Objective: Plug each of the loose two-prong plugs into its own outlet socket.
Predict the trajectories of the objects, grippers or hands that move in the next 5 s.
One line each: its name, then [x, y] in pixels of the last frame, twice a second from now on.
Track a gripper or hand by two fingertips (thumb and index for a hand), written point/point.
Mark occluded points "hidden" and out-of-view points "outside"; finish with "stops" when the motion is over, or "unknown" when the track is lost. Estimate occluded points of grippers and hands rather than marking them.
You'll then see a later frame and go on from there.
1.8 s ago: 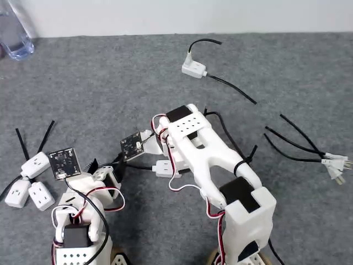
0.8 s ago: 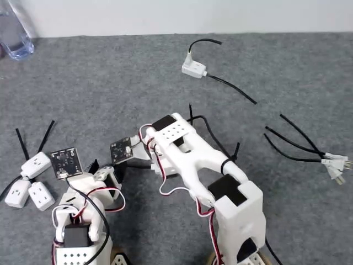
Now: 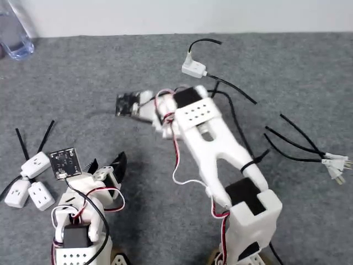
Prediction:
white socket with inserted plug: [169, 119] hidden hidden hidden hidden [202, 93] stops
left gripper: [95, 159]/[124, 152] [95, 159]/[124, 152] [96, 159]/[124, 152] [96, 159]/[124, 152] [96, 159]/[124, 152] [94, 159]/[121, 152] [83, 161]/[110, 150] [59, 168]/[85, 158] [17, 185]/[41, 178] [13, 178]/[35, 167] [10, 171]/[29, 157]
right gripper: [168, 128]/[170, 112] [186, 92]/[194, 76] [191, 95]/[199, 79] [194, 98]/[206, 78] [189, 105]/[204, 84] [172, 138]/[185, 119] [185, 164]/[203, 147] [193, 179]/[214, 164] [194, 178]/[216, 162] stops
human hand: outside [266, 263]/[282, 261] [238, 263]/[255, 257] [223, 263]/[238, 256] outside outside outside outside outside outside outside

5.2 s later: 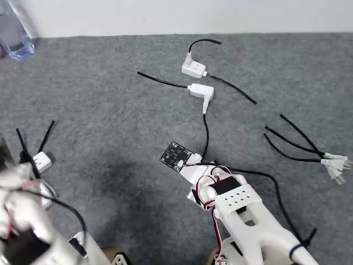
white socket with black cord: [40, 195] [40, 195] [40, 195] [40, 195] [40, 195] [40, 195] [52, 193] [81, 185] [117, 176] [153, 167] [169, 166]
white socket with black cord: [36, 165] [36, 165] [36, 165] [36, 165] [36, 165] [37, 165] [42, 167] [46, 169] stops
left gripper: [8, 168]/[26, 152] [17, 189]/[42, 174] [25, 198]/[52, 186] [28, 200]/[55, 189] [28, 200]/[56, 190] [30, 200]/[53, 192] [43, 197]/[62, 193] [74, 187]/[90, 188] [112, 174]/[124, 181] [150, 161]/[158, 174] [168, 158]/[171, 175]
right gripper: [194, 178]/[216, 161] [194, 178]/[216, 161] [194, 178]/[216, 161] [194, 178]/[216, 161] [194, 178]/[216, 162] [195, 179]/[216, 162] [195, 179]/[216, 162] [208, 173]/[230, 160] [230, 164]/[254, 157] [253, 154]/[277, 154] [263, 149]/[288, 152]

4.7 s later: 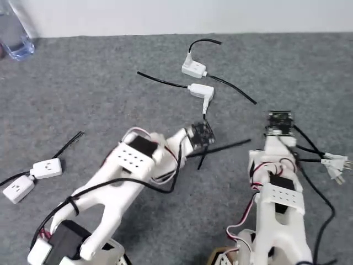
white socket with black cord: [168, 163] [170, 168] [173, 173] [176, 175] [178, 176] stops
left gripper: [165, 156]/[171, 172] [169, 160]/[172, 177] [173, 164]/[172, 182] [176, 166]/[172, 185] [176, 165]/[173, 189] [179, 145]/[185, 169] [139, 115]/[163, 126] [75, 115]/[110, 114] [61, 148]/[90, 145] [78, 162]/[105, 162] [87, 164]/[114, 165]
right gripper: [261, 150]/[287, 152] [264, 149]/[289, 152] [266, 147]/[291, 151] [266, 147]/[291, 151] [264, 147]/[290, 150] [263, 146]/[288, 150] [261, 146]/[287, 149] [255, 146]/[281, 148] [251, 147]/[277, 147] [267, 143]/[292, 143] [305, 150]/[325, 142]

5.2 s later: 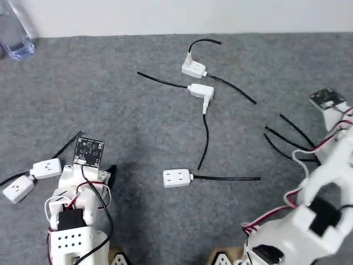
white plug with black cord: [322, 153] [322, 153] [318, 159] [318, 161] [289, 156] [260, 152] [238, 148] [243, 150] [248, 151] stops
white plug with black cord: [320, 160] [320, 160] [318, 161] [318, 162] [317, 165] [317, 167] stops
white plug with black cord: [324, 158] [321, 160] [318, 163] [317, 165] [316, 166] [315, 168] stops
right gripper: [323, 156]/[341, 144] [327, 168]/[341, 155] [330, 173]/[342, 158] [330, 172]/[337, 161] [293, 164]/[302, 157] [257, 156]/[266, 154] [227, 150]/[239, 152] [225, 146]/[243, 150] [223, 143]/[247, 149] [242, 147]/[266, 152] [261, 152]/[283, 155]

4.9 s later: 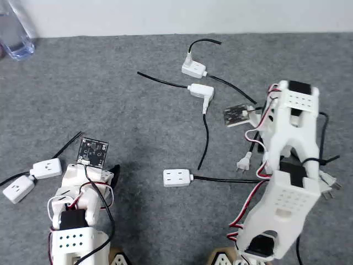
white plug with black cord: [249, 153] hidden hidden hidden hidden [256, 155] stops
right gripper: [263, 151]/[285, 155] [255, 156]/[277, 157] [248, 161]/[269, 160] [241, 166]/[261, 163] [237, 159]/[258, 156] [241, 151]/[263, 150] [272, 145]/[293, 147] [263, 148]/[287, 153] [248, 157]/[271, 160] [247, 160]/[267, 162] [249, 162]/[265, 163]

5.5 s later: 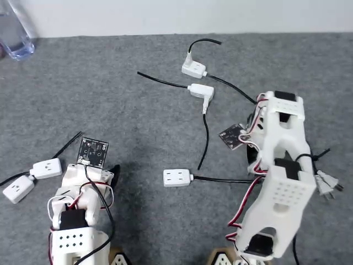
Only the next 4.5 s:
white plug with black cord: [258, 157] hidden hidden hidden hidden [242, 143] [238, 144] hidden hidden hidden
right gripper: [251, 165]/[263, 165] [234, 153]/[242, 146] [223, 148]/[230, 138] [220, 153]/[226, 141] [231, 152]/[236, 139] [237, 153]/[236, 137] [234, 151]/[232, 138] [231, 150]/[230, 138] [229, 150]/[228, 139] [224, 151]/[223, 140]

